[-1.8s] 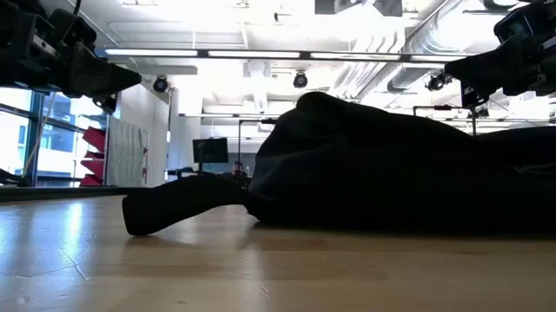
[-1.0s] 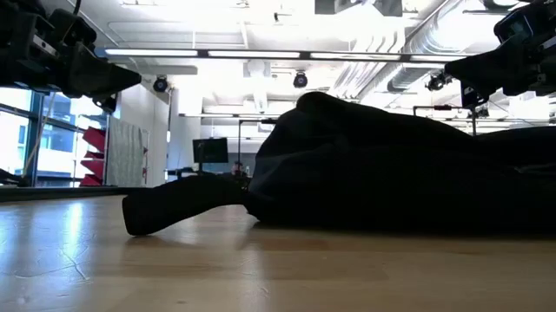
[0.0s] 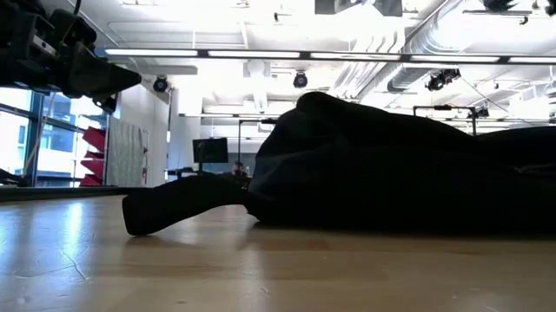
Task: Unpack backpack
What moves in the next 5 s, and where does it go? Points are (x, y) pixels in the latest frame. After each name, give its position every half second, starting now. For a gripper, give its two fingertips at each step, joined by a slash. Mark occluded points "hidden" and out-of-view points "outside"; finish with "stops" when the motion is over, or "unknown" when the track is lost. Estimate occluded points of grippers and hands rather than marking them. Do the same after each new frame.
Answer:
black backpack: (426, 169) (426, 169) (426, 169) (426, 169) (382, 140) (339, 111) (295, 82) (238, 106) (181, 130) (174, 133) (179, 131)
robot's left gripper: (140, 72)/(140, 72) (140, 73)/(140, 73) (140, 73)/(140, 73) (140, 73)/(140, 73) (140, 73)/(140, 73) (140, 72)/(140, 72) (140, 72)/(140, 72) (140, 73)/(140, 73) (145, 68)/(145, 68) outside outside
robot's right gripper: outside outside outside/(482, 9) outside outside outside outside (281, 8)/(281, 8) (292, 103)/(292, 103) (298, 100)/(298, 100) (290, 91)/(290, 91)

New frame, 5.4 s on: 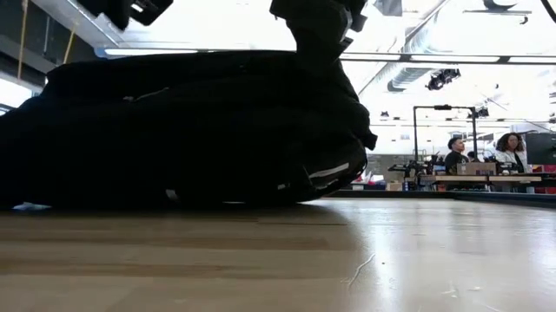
black backpack: (184, 131) (196, 125) (208, 119) (224, 114) (241, 109) (251, 106) (246, 115) (244, 129) (237, 149) stops
robot's left gripper: (123, 18)/(102, 6) (161, 78)/(136, 78) (180, 42)/(180, 42) (193, 37)/(193, 37) (221, 28)/(221, 28) (232, 2)/(232, 2) (211, 31)/(211, 31) (160, 102)/(160, 102) (146, 148)/(146, 148) (147, 124)/(135, 132) (162, 43)/(150, 45)
robot's right gripper: (301, 92)/(301, 92) (304, 88)/(304, 88) (326, 68)/(327, 67) (381, 16)/(378, 6) outside (233, 44)/(244, 39) (267, 46)/(267, 46) (426, 29)/(426, 29) (435, 36)/(435, 36) (313, 51)/(313, 51) (288, 171)/(309, 158)

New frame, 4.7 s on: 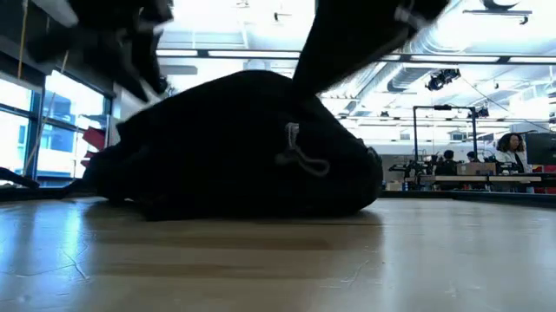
black backpack: (236, 152) (236, 152) (241, 151) (252, 149) (263, 144) (265, 143) (265, 144) (255, 136) (169, 107) (141, 89) (139, 87)
robot's left gripper: (162, 85)/(151, 92) (151, 8)/(131, 1) (224, 49)/(209, 63) (310, 15)/(293, 41) outside outside (305, 64)/(291, 63) (259, 95)/(259, 95) outside outside outside
robot's right gripper: (297, 99)/(303, 98) (284, 171)/(307, 158) (313, 164)/(314, 164) (372, 143)/(372, 143) (387, 134)/(387, 134) (387, 135)/(387, 135) (387, 135)/(387, 135) (409, 128)/(409, 128) (383, 124)/(383, 124) (368, 69)/(368, 69) outside

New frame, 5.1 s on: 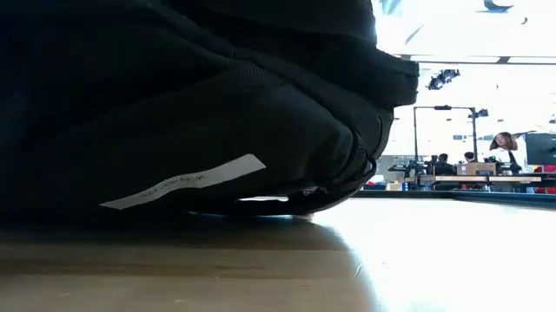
black backpack: (139, 87) (135, 105) (152, 122) (153, 126) (149, 126) (143, 120) (136, 110) (135, 117) (130, 121) (109, 128) (104, 128)
white mesh pouch with yellow zipper: hidden hidden hidden hidden hidden hidden hidden hidden hidden (113, 160) (91, 143)
robot's right gripper: outside (279, 167)/(280, 149) (323, 243)/(317, 210) (307, 44)/(301, 29) (253, 130)/(240, 128) (237, 141)/(236, 126) (195, 84)/(190, 66) (169, 11)/(171, 1) (200, 147)/(190, 126) (149, 159)/(147, 128) (131, 137)/(131, 136)

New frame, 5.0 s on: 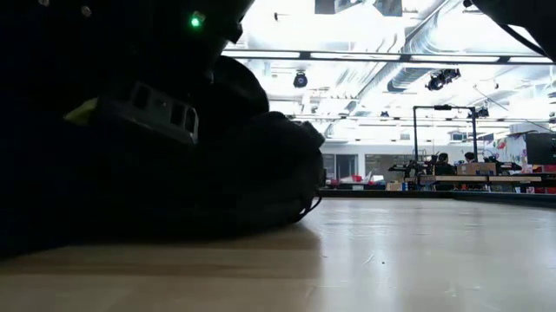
black backpack: (104, 128) (119, 128) (131, 128) (132, 131) (122, 140) stops
white mesh pouch with yellow zipper: (91, 143) (84, 100) (171, 46) (264, 18) (397, 15) (387, 69) (376, 122) (368, 160) (366, 174) (378, 181) (374, 180)
robot's left gripper: outside outside (141, 11)/(141, 11) (127, 33)/(127, 33) (111, 67)/(111, 67) (100, 62)/(100, 62) stops
robot's right gripper: (131, 137)/(131, 136) (101, 61)/(101, 61) outside outside outside outside (339, 52)/(339, 52) (365, 161)/(365, 161) (458, 175)/(458, 175) (366, 127)/(366, 127) (350, 192)/(350, 192)

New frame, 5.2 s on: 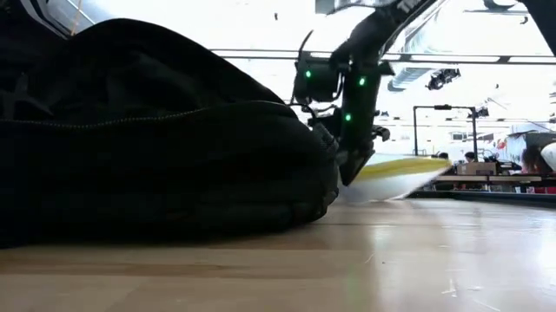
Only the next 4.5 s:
black backpack: (122, 137) (122, 137) (126, 121) (130, 114) (125, 111) (117, 108) stops
robot's left gripper: (102, 55)/(102, 55) (103, 53)/(103, 53) outside outside outside outside outside outside outside outside
robot's right gripper: (347, 183)/(347, 183) (340, 146)/(340, 146) (243, 15)/(244, 16) (228, 101)/(241, 112) (223, 168)/(230, 150) (239, 191)/(242, 168) (250, 191)/(254, 167) (239, 186)/(240, 164) (226, 191)/(232, 167) (250, 224)/(253, 198)

